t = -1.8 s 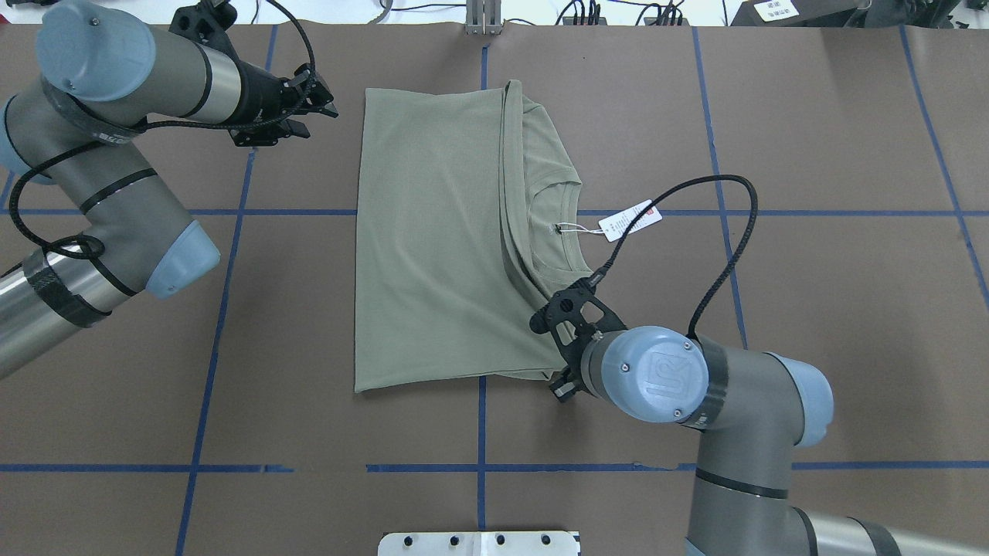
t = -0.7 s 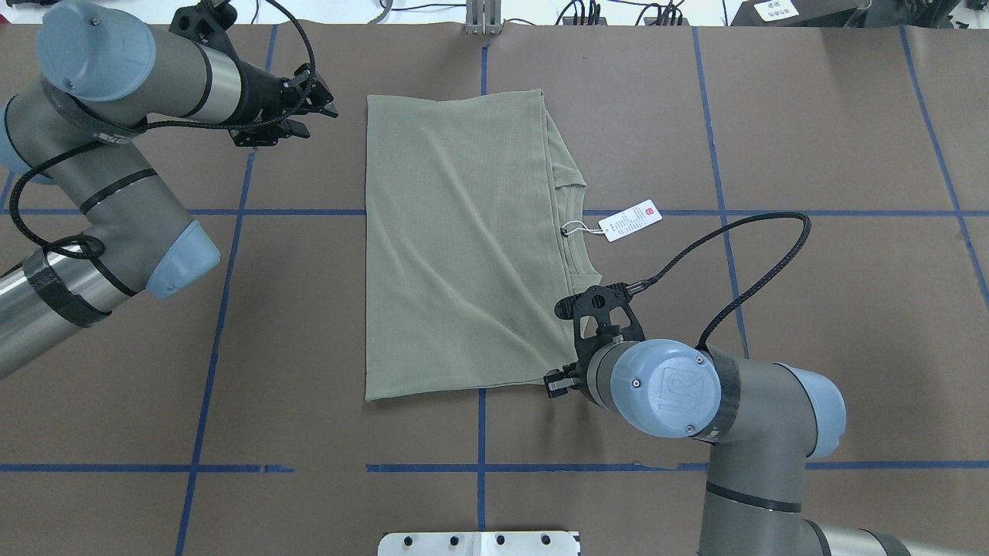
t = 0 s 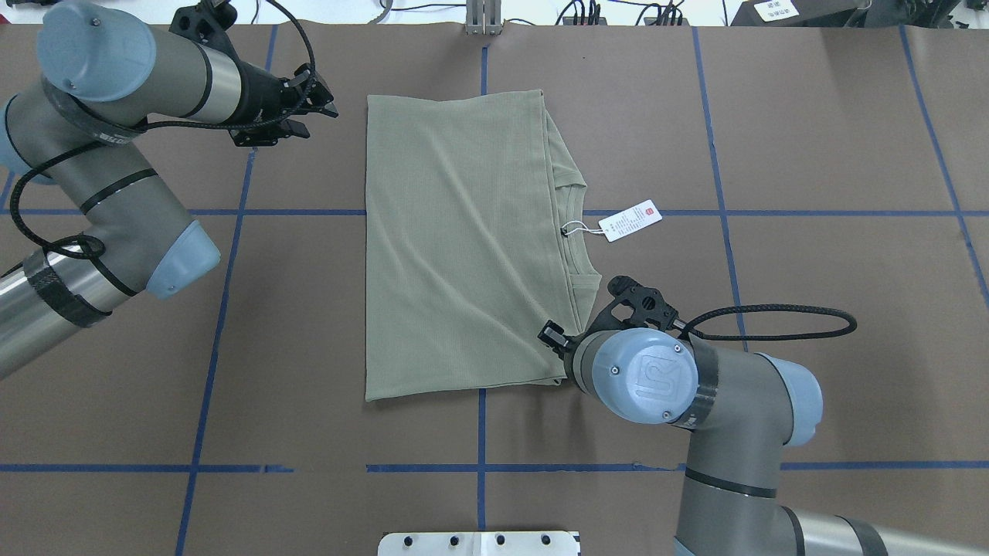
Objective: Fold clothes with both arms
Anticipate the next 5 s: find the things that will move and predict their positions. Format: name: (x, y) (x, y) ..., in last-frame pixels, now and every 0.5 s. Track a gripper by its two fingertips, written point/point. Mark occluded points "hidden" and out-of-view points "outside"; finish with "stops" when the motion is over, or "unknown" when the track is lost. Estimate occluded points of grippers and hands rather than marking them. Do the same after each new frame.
olive green shirt with tag: (473, 244) (473, 244) (473, 244) (473, 244) (473, 244) (473, 244) (476, 251) (485, 271) stops
robot's left gripper: (308, 131)/(334, 112) (308, 132)/(334, 113) (308, 132)/(334, 113) (309, 131)/(335, 112) (309, 131)/(335, 111) (311, 133)/(336, 112) (331, 198)/(353, 173) (356, 306)/(377, 279) (363, 400)/(386, 376) (370, 436)/(394, 412) (377, 435)/(393, 419)
robot's right gripper: (559, 347)/(588, 367) (543, 324)/(582, 359) (539, 327)/(579, 363) (542, 335)/(577, 367) (554, 353)/(556, 355) (553, 346)/(555, 347) (561, 360)/(562, 362) (572, 389)/(574, 391) stops

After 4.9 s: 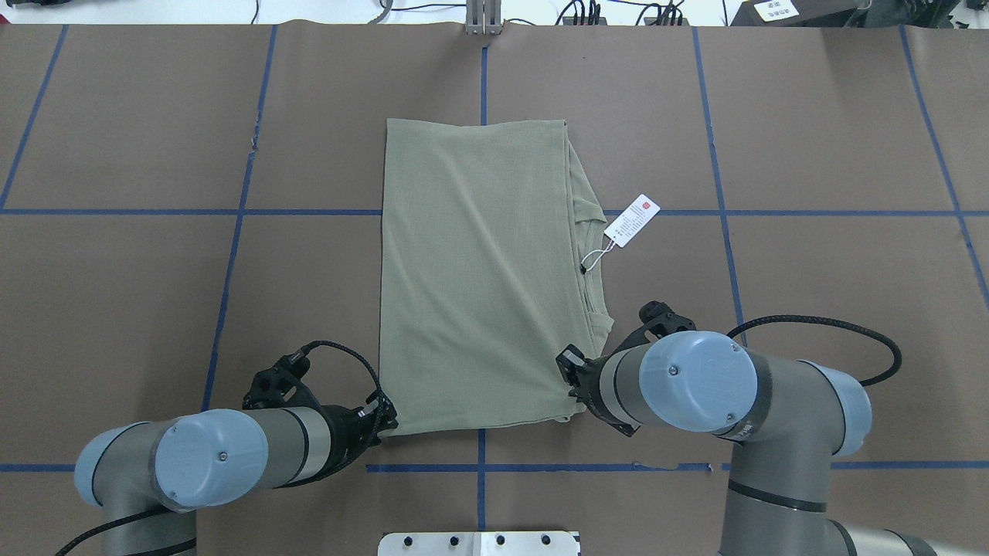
olive green shirt with tag: (487, 275) (487, 275) (497, 305) (507, 322) (508, 270) (505, 256) (505, 248) stops
robot's left gripper: (376, 436)/(394, 418) (388, 423)/(390, 422) (387, 442)/(388, 440) (393, 442)/(394, 440) (401, 281)/(402, 279) (389, 198)/(390, 197) (387, 163)/(398, 153) (359, 125)/(383, 107) (333, 117)/(356, 101) (309, 104)/(332, 86) (305, 104)/(328, 86)
robot's right gripper: (575, 392)/(577, 394) (575, 393)/(576, 395) (583, 432)/(584, 433) (599, 424)/(601, 426) (597, 300)/(598, 302) (576, 216)/(578, 218) (574, 185)/(579, 189) (591, 134)/(631, 151) (579, 150)/(629, 170) (546, 218)/(559, 223) (533, 244)/(533, 244)

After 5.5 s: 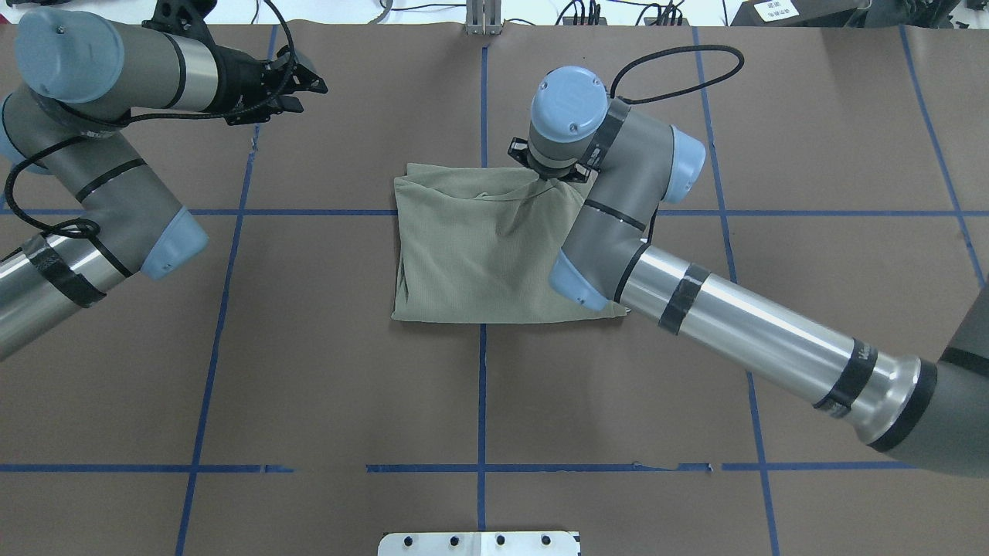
robot's left gripper: (302, 105)/(325, 88) (293, 107)/(316, 89) (229, 129)/(254, 122) (79, 121)/(107, 125) outside outside outside outside outside outside outside
robot's right gripper: (546, 174)/(546, 174) (594, 110)/(594, 110) (730, 101)/(730, 101) (852, 85)/(884, 89) (933, 108)/outside (966, 157)/outside (983, 182)/outside (982, 185)/outside outside outside outside

